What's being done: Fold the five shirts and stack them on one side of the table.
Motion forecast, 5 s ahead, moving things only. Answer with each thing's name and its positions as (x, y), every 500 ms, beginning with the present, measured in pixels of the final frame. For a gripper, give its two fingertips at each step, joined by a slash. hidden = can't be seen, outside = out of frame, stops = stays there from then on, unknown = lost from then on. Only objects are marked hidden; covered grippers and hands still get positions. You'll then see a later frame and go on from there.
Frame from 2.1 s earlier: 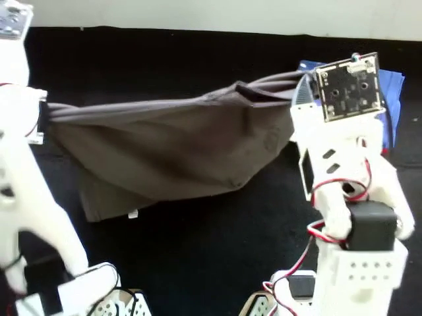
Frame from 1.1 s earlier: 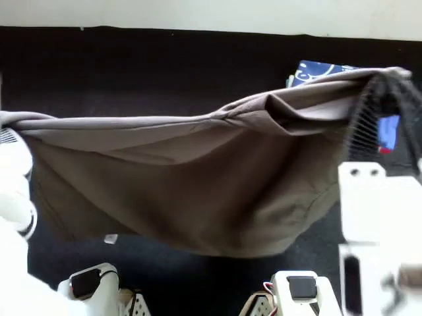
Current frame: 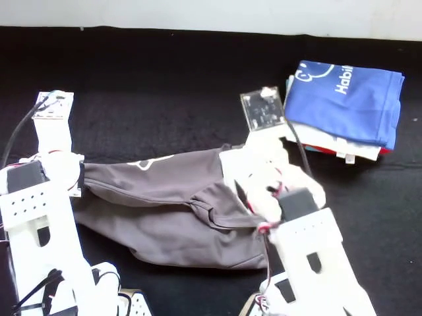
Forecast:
dark gray printed T-shirt: (177, 207) (177, 207) (177, 207) (177, 207) (181, 205) (184, 189) (196, 186) (213, 197) (218, 209) (215, 223) (202, 185)
left gripper: (70, 177)/(75, 177) (69, 173)/(74, 173) (69, 173)/(74, 173) (69, 173)/(74, 173) (76, 176)/(80, 176) (64, 159)/(69, 159) (46, 155)/(52, 155) (33, 170)/(40, 170) (24, 183)/(33, 183) (16, 194)/(29, 194) (36, 152)/(44, 151)
right gripper: (246, 185)/(255, 182) (237, 203)/(255, 199) (241, 212)/(246, 211) (248, 207)/(254, 206) (269, 172)/(274, 171) (294, 113)/(300, 113) (335, 98)/(343, 98) (384, 118)/(395, 118) (410, 145)/(417, 146) (419, 178)/(421, 180) (334, 77)/(341, 76)

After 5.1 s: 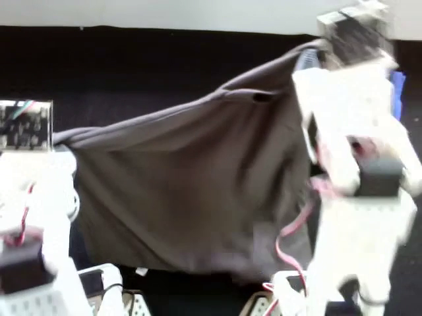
dark gray printed T-shirt: (199, 174) (185, 148) (181, 140) (187, 162) (188, 165) (189, 171) (189, 173) (188, 173) (188, 174) (181, 166) (175, 158)
left gripper: (42, 141)/(48, 140) (57, 101)/(62, 101) (67, 90)/(71, 90) (79, 126)/(84, 126) (82, 160)/(86, 160) (86, 193)/(91, 194) (87, 195)/(95, 196) (85, 180)/(98, 181) (83, 164)/(102, 166) (77, 148)/(90, 149) (72, 140)/(77, 140)
right gripper: (313, 50)/(320, 49) (281, 36)/(287, 36) (273, 55)/(279, 55) (269, 109)/(274, 109) (271, 140)/(277, 140) (280, 182)/(285, 182) (277, 188)/(285, 187) (265, 166)/(278, 163) (254, 143)/(270, 139) (244, 128)/(255, 125) (237, 117)/(243, 115)

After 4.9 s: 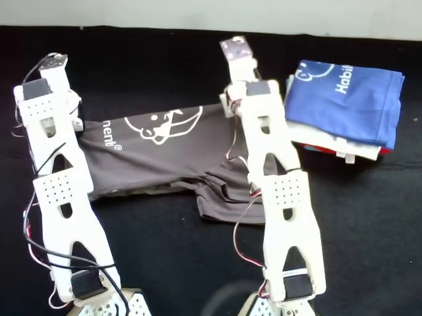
left gripper: (73, 136)/(77, 136) (72, 159)/(77, 159) (70, 182)/(76, 182) (70, 196)/(76, 196) stops
right gripper: (236, 117)/(241, 116) (243, 114)/(251, 113) (250, 112)/(260, 110) (245, 129)/(258, 126) (221, 176)/(237, 169) (212, 193)/(224, 187) (214, 195)/(221, 191) (213, 208)/(221, 205) (214, 209)/(222, 205) (213, 202)/(222, 198) (209, 211)/(221, 206)

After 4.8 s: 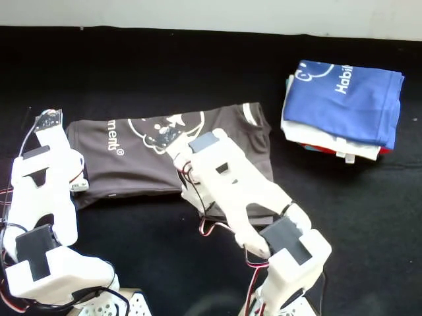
dark gray printed T-shirt: (173, 159) (173, 159) (173, 159) (173, 158) (172, 157) (171, 155) (169, 154) (163, 148) stops
right gripper: (203, 211)/(213, 207) (218, 210)/(232, 205) (222, 219)/(239, 212) (229, 206)/(241, 201) (235, 193)/(243, 190) (239, 183)/(244, 180) (237, 176)/(242, 174) (231, 142)/(236, 139) (239, 116)/(253, 112) (216, 133)/(232, 127) (215, 132)/(229, 126)

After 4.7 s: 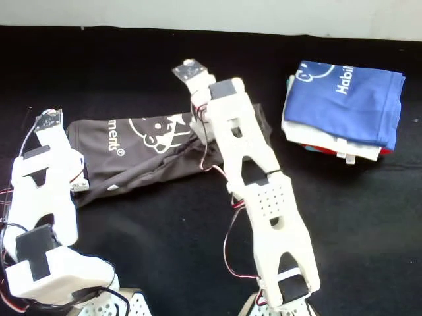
right gripper: (207, 140)/(223, 133) (221, 127)/(232, 121) (234, 113)/(242, 110) (232, 125)/(242, 121) (228, 134)/(240, 128) (234, 112)/(241, 109) (208, 143)/(221, 136) (193, 128)/(208, 120) (208, 124)/(221, 118) (206, 125)/(216, 121) (199, 128)/(207, 124)

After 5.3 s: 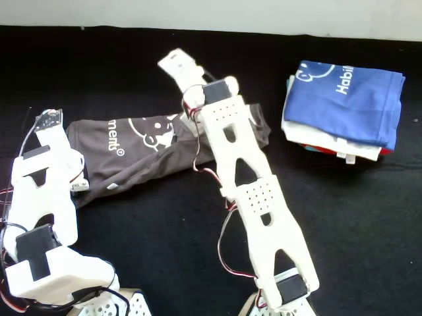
left gripper: (70, 194)/(75, 194) (66, 189)/(71, 189) (62, 184)/(67, 184) (41, 184)/(47, 183) (23, 191)/(28, 190) (26, 190)/(32, 189) (52, 179)/(61, 179) (80, 173)/(96, 175) (80, 176)/(98, 177) (80, 175)/(98, 176) (86, 170)/(95, 171)
right gripper: (195, 129)/(201, 126) (221, 131)/(227, 129) (247, 133)/(253, 132) (210, 136)/(216, 134) (172, 159)/(178, 156) (174, 153)/(181, 149) (206, 133)/(215, 130) (253, 138)/(268, 137) (263, 142)/(281, 141) (258, 140)/(276, 140) (259, 149)/(270, 149)

